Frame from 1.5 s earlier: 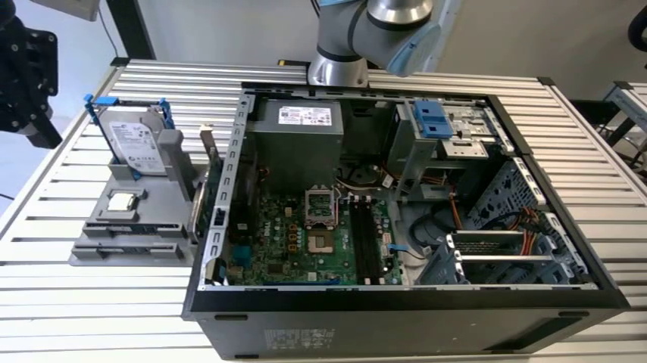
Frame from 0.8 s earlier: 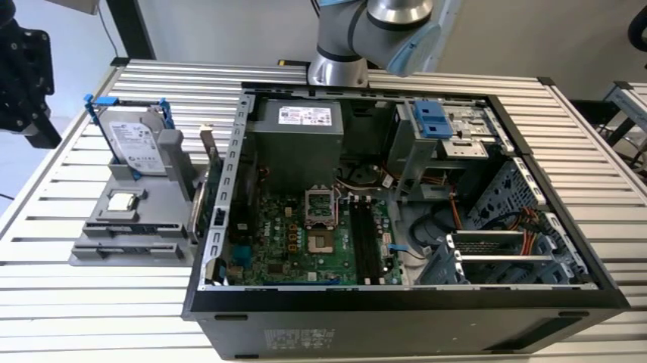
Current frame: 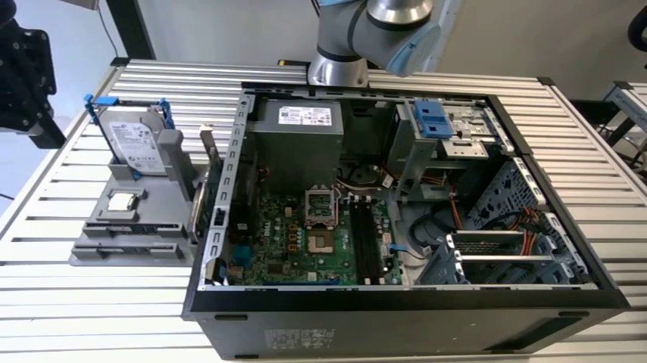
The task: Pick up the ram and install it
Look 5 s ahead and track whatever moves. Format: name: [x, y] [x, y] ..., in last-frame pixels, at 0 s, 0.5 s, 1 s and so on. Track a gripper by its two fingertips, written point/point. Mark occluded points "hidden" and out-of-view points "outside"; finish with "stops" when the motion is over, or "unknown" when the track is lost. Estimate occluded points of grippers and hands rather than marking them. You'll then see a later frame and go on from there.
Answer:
gripper: [53, 143]/[53, 143] [59, 144]/[59, 144] [59, 145]/[59, 145] [61, 137]/[54, 149] [68, 108]/[33, 167] [68, 108]/[33, 167] [69, 106]/[35, 165] [68, 107]/[34, 167] [68, 108]/[34, 168] [70, 111]/[36, 171] [73, 117]/[41, 176]

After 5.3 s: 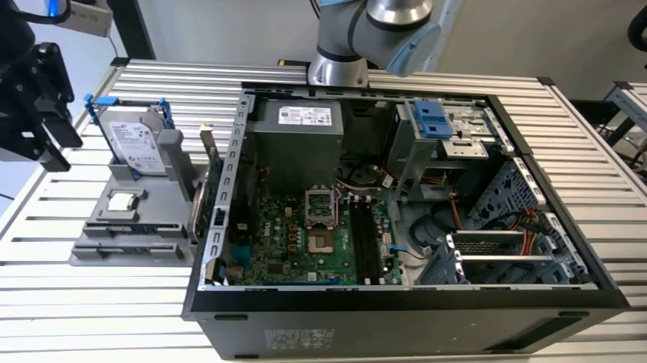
gripper: [75, 120]/[44, 179] [78, 125]/[47, 184] [81, 130]/[51, 188] [83, 134]/[55, 193] [87, 140]/[59, 198] [90, 144]/[63, 202] [92, 149]/[66, 206] [95, 153]/[70, 211] [98, 158]/[73, 215] [101, 162]/[77, 219] [103, 167]/[81, 223]

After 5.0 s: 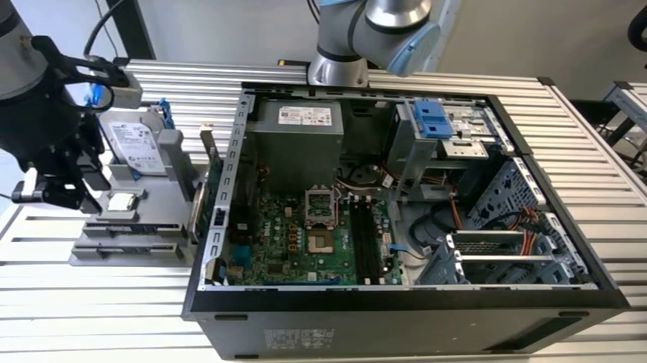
gripper: [103, 167]/[81, 223] [106, 171]/[84, 227] [108, 175]/[87, 230] [111, 178]/[90, 234] [113, 182]/[93, 237] [118, 193]/[99, 248] [120, 197]/[102, 252] [122, 200]/[104, 255] [124, 203]/[107, 258] [126, 207]/[109, 261] [128, 210]/[112, 263]

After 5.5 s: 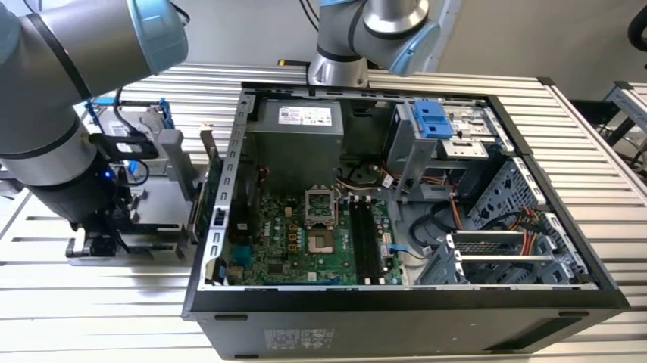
gripper: [130, 213]/[114, 266] [131, 216]/[115, 269] [132, 218]/[116, 271] [132, 218]/[116, 271] [132, 218]/[117, 272] [133, 219]/[117, 272] [133, 218]/[117, 271] [133, 218]/[117, 271] [132, 218]/[117, 271] [131, 215]/[115, 269] [125, 243]/[125, 243]

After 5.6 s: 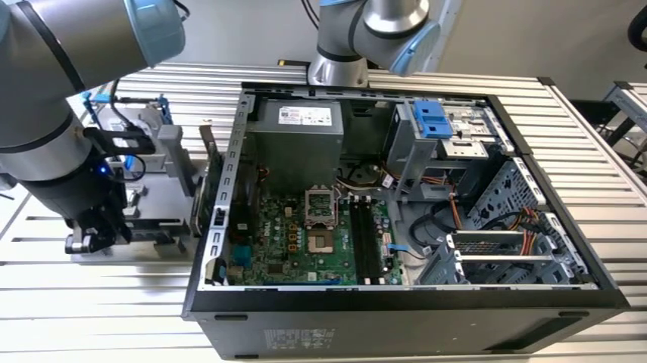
RAM stick: [120, 237] [118, 234] [117, 231] [115, 229] [113, 226] [111, 223] [110, 221] [108, 218] [107, 214] [105, 211] [103, 208]
gripper: [123, 239]/[123, 239] [121, 236]/[121, 236] [119, 234]/[119, 234] [117, 232]/[117, 232] [115, 229]/[115, 229] [113, 226]/[113, 226] [112, 224]/[112, 224] [110, 221]/[110, 221] [108, 218]/[108, 218] [105, 215]/[105, 215] [103, 212]/[103, 212]

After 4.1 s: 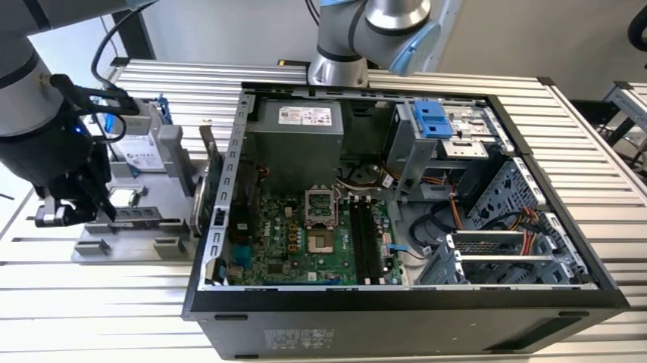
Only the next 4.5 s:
RAM stick: [106, 214] [104, 210] [103, 207] [101, 204] [99, 200] [97, 197] [95, 194] [93, 190] [90, 186] [87, 183]
gripper: [107, 217]/[107, 217] [105, 214]/[105, 214] [102, 211]/[102, 211] [100, 207]/[100, 207] [98, 204]/[98, 204] [96, 202]/[96, 202] [93, 198]/[93, 198] [91, 194]/[91, 194] [88, 191]/[88, 191] [85, 187]/[85, 187]

